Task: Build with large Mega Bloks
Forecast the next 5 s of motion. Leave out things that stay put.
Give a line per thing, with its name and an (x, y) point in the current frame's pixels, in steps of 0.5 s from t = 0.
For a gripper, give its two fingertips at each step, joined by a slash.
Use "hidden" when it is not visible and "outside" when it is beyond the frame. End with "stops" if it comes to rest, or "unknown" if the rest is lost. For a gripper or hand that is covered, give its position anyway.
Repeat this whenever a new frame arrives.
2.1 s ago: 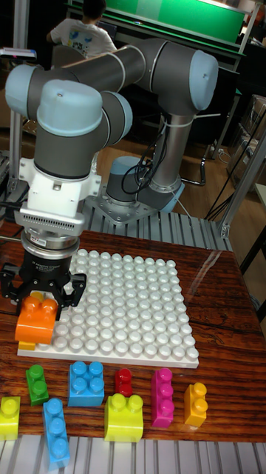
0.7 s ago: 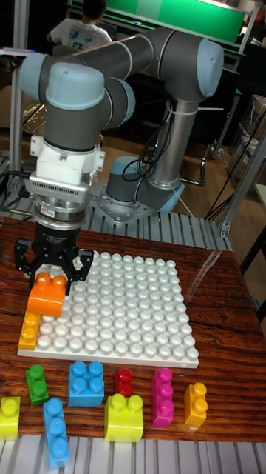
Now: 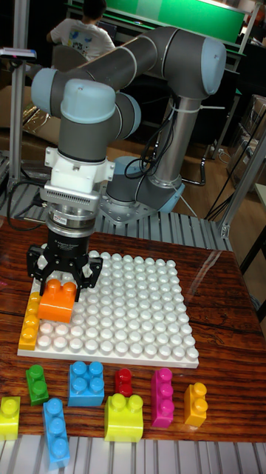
orange curved block: (57, 301) (62, 304) (66, 307) (68, 308) (69, 308) (69, 308) (69, 308) (70, 308) (72, 307) (74, 307) (74, 310)
black two-finger gripper: (41, 295)/(77, 301) (45, 299)/(81, 303) (50, 303)/(85, 306) (52, 304)/(87, 307) (53, 304)/(87, 307) (54, 304)/(88, 307) (54, 303)/(88, 306) (54, 303)/(88, 306) (57, 303)/(90, 305) (59, 303)/(92, 305) (58, 306)/(92, 308)

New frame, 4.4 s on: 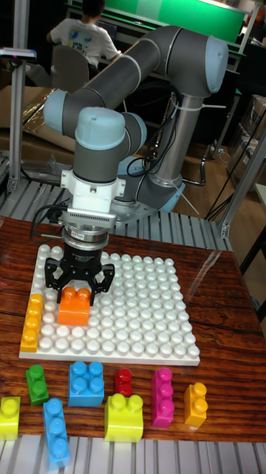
orange curved block: (74, 307) (74, 309) (74, 312) (75, 313) (77, 314) (79, 314) (81, 316) (83, 318) stops
white studded baseplate: (108, 307) (109, 308) (110, 310) (111, 310) (111, 310) (112, 310) (114, 311) (115, 312) stops
long yellow four-stud block: (32, 323) (33, 324) (34, 326) (35, 327) (37, 328) (40, 330) (42, 332) (44, 335) (45, 336) stops
black two-finger gripper: (59, 302)/(92, 305) (58, 306)/(92, 308) (58, 309)/(92, 311) (59, 311)/(92, 312) (60, 312)/(94, 312) (62, 314)/(95, 313) (64, 316)/(97, 314) (66, 318)/(99, 315) stops

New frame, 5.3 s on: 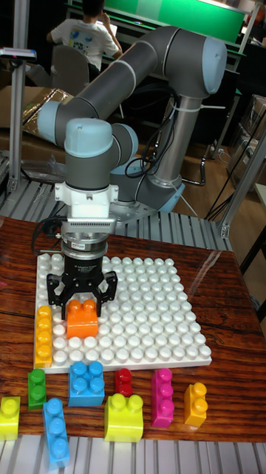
orange curved block: (82, 319) (82, 319) (82, 319) (82, 319) (82, 319) (82, 319) (82, 319) (82, 319) (76, 314) (74, 312) (74, 312)
long yellow four-stud block: (44, 337) (43, 336) (43, 336) (43, 336) (43, 336) (43, 336) (43, 336) (42, 337) (35, 325) (32, 320) (32, 320)
black two-finger gripper: (63, 319)/(99, 317) (67, 317)/(94, 316) (71, 315)/(90, 314) (74, 315)/(87, 315) (77, 317)/(85, 318) (79, 319)/(83, 320) (79, 320)/(83, 320) (79, 320)/(83, 320) (76, 316)/(80, 317) (72, 314)/(78, 315) (66, 315)/(74, 316)

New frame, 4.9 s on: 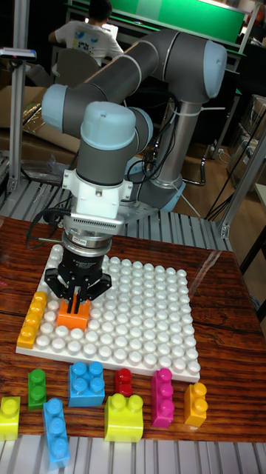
black two-finger gripper: (69, 312)/(76, 313) (55, 325)/(67, 326) (46, 335)/(58, 336) (39, 345)/(49, 346) (31, 355)/(40, 356) (24, 363)/(36, 364) (17, 371)/(33, 371) (12, 377)/(31, 377) (8, 383)/(27, 383) (7, 387)/(28, 387) (7, 390)/(29, 390)

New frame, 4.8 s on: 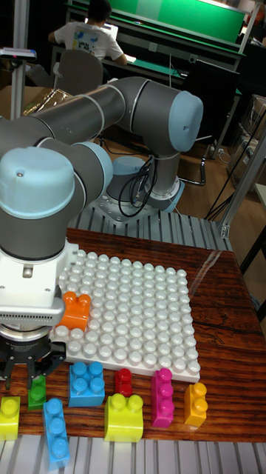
narrow lime curved block: (9, 418) (9, 418) (9, 418) (9, 418) (9, 418) (9, 418) (9, 418) (9, 418) (8, 419) (6, 420) (12, 408)
black two-finger gripper: (8, 388)/(29, 389) (6, 393)/(29, 393) (3, 398)/(29, 397) (2, 404)/(27, 404) (1, 411)/(25, 411) (0, 416)/(23, 417) (0, 415)/(24, 416) (0, 415)/(24, 416) (0, 416)/(21, 417) (0, 417)/(18, 418) (4, 406)/(24, 407)

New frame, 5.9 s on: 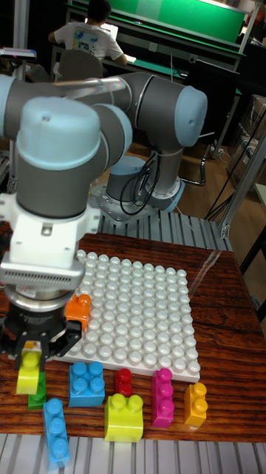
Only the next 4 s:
narrow lime curved block: (29, 372) (41, 363) (57, 353) (62, 353) (65, 356) (69, 349) (73, 342) (76, 337) (79, 335)
black two-finger gripper: (18, 369)/(42, 371) (30, 360)/(54, 362) (46, 349)/(69, 352) (52, 349)/(75, 352) (55, 351)/(78, 354) (59, 344)/(81, 348) (63, 337)/(85, 341) (66, 331)/(88, 336) (69, 330)/(90, 333)

